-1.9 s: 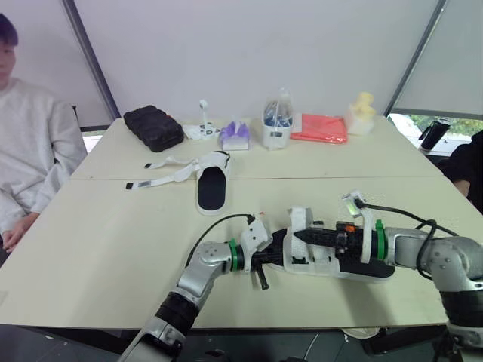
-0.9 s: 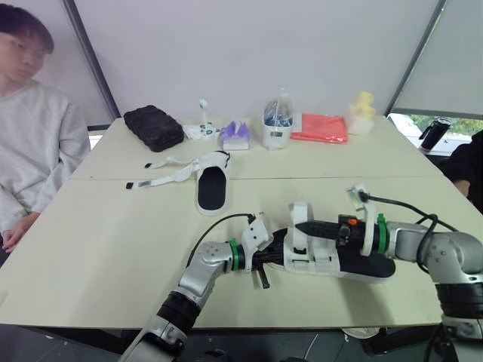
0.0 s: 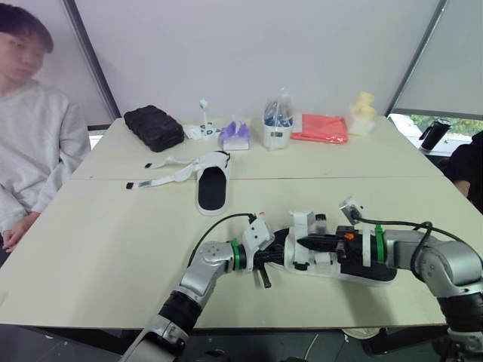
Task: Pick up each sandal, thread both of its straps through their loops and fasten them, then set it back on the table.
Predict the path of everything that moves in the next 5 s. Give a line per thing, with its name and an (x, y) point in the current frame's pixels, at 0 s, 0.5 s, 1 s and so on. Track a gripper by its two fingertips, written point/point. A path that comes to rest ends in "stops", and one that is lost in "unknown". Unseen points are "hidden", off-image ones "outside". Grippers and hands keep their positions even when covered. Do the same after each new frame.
right gripper: (297, 241)/(301, 238) (309, 240)/(315, 232) (313, 267)/(321, 255) (303, 291)/(312, 279) (294, 279)/(303, 270) (299, 283)/(304, 279) (301, 315)/(307, 310) (307, 313)/(316, 302) (313, 310)/(325, 295) (297, 310)/(310, 294) (293, 284)/(298, 281)

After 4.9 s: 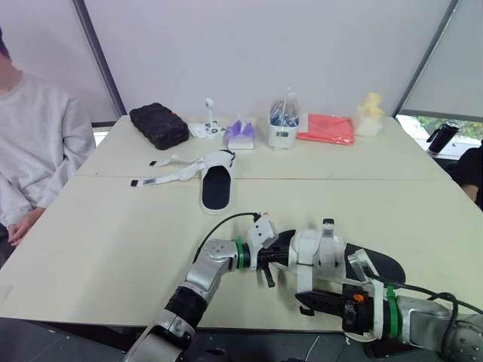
white sandal with black insole: (337, 258) (337, 258) (338, 256) (338, 257) (339, 257) (338, 256) (337, 254) (336, 253) (325, 251) (318, 252) (319, 239)
white sandal with black insole: (214, 179) (214, 179) (213, 179) (213, 179) (214, 179) (214, 179) (213, 179) (208, 179) (202, 179) stops
left gripper: (300, 259)/(300, 254) (302, 257)/(302, 253) (303, 257)/(303, 253) (303, 257)/(303, 253) (303, 257)/(303, 252) (303, 256)/(303, 251) (303, 255)/(303, 250) (288, 245)/(286, 241) (257, 240)/(255, 237) (253, 244)/(251, 241) (251, 243)/(249, 241)
right gripper: (295, 296)/(300, 293) (288, 252)/(293, 250) (293, 225)/(298, 223) (304, 195)/(315, 188) (299, 214)/(305, 204) (298, 208)/(299, 204) (301, 221)/(303, 218) (338, 221)/(352, 213) (326, 250)/(329, 237) (308, 237)/(312, 235) (313, 224)/(318, 222)

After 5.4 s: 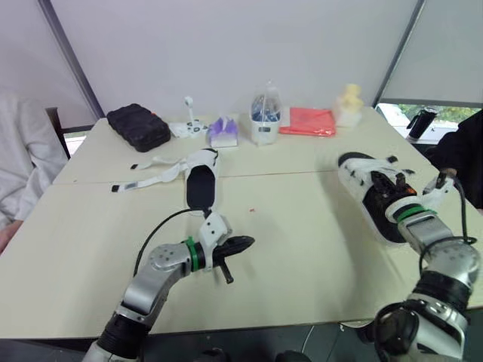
white sandal with black insole: (374, 196) (371, 203) (365, 202) (368, 203) (368, 202) (366, 202) (364, 201) (364, 201) (364, 201) (364, 201) (369, 204)
white sandal with black insole: (198, 179) (192, 181) (188, 182) (188, 181) (189, 181) (191, 181) (192, 180) (193, 180) (193, 180) (217, 185) (238, 226)
left gripper: (254, 241)/(252, 238) (258, 244)/(256, 241) (232, 208)/(229, 207) (200, 184)/(195, 183) (190, 170)/(182, 169) (194, 163)/(184, 161) (198, 156)/(185, 153) (202, 153)/(187, 150) (200, 156)/(194, 153) (223, 166)/(221, 163) (245, 212)/(243, 209)
right gripper: (372, 174)/(377, 173) (361, 175)/(366, 173) (314, 186)/(345, 186) (295, 158)/(324, 156) (282, 154)/(311, 152) (274, 167)/(303, 164) (266, 180)/(295, 177) (262, 183)/(291, 180) (262, 184)/(291, 181) (279, 194)/(305, 189) (296, 208)/(317, 199)

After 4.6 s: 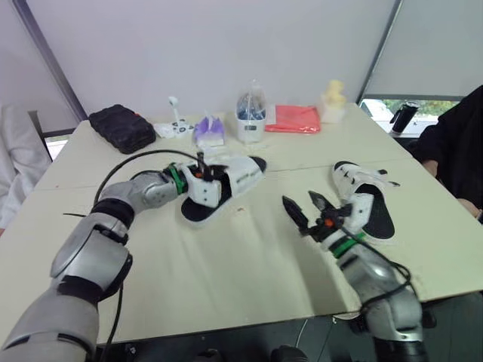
white sandal with black insole: (223, 186) (242, 235) (250, 245) (249, 246) (246, 246) (247, 247) (248, 247) (248, 247) (247, 246) stops
left gripper: (229, 169)/(227, 166) (249, 222)/(247, 219) (257, 234)/(255, 231) (223, 192)/(213, 189) (181, 140)/(160, 135) (183, 157)/(163, 151) (197, 192)/(180, 185) (212, 217)/(198, 209) (230, 203)/(218, 197) (248, 190)/(239, 185) (249, 192)/(242, 187)
right gripper: (283, 196)/(309, 191) (299, 211)/(319, 201) (299, 218)/(318, 208) (299, 215)/(318, 205) (299, 209)/(318, 201) (296, 221)/(310, 214) (293, 237)/(300, 231) (289, 250)/(291, 246) (283, 255)/(284, 250) (277, 259)/(278, 254) (276, 258)/(276, 254)

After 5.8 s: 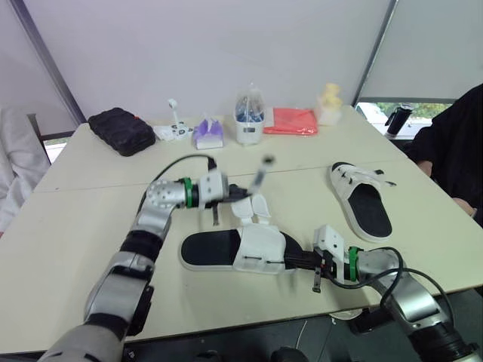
left gripper: (251, 195)/(248, 190) (250, 188)/(248, 185) (250, 193)/(248, 184) (250, 214)/(249, 189) (239, 226)/(238, 192) (225, 200)/(208, 186) (252, 231)/(235, 220) (257, 229)/(245, 221) (262, 227)/(255, 222) (265, 230)/(260, 227) (264, 241)/(260, 237)
right gripper: (273, 258)/(274, 253) (276, 253)/(276, 249) (276, 250)/(277, 246) (275, 250)/(276, 245) (272, 249)/(273, 244) (274, 244)/(275, 239) stops

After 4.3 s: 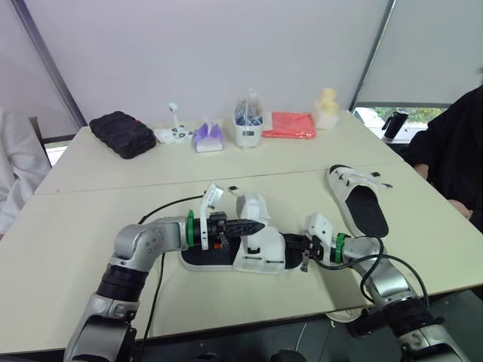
left gripper: (265, 225)/(260, 222) (265, 236)/(260, 233) (264, 240)/(260, 236) (263, 220)/(259, 217) (262, 225)/(258, 223) (264, 231)/(260, 228) (264, 236)/(260, 233) (263, 244)/(259, 241) (234, 271)/(229, 256) (239, 285)/(234, 270) (260, 290)/(253, 273)

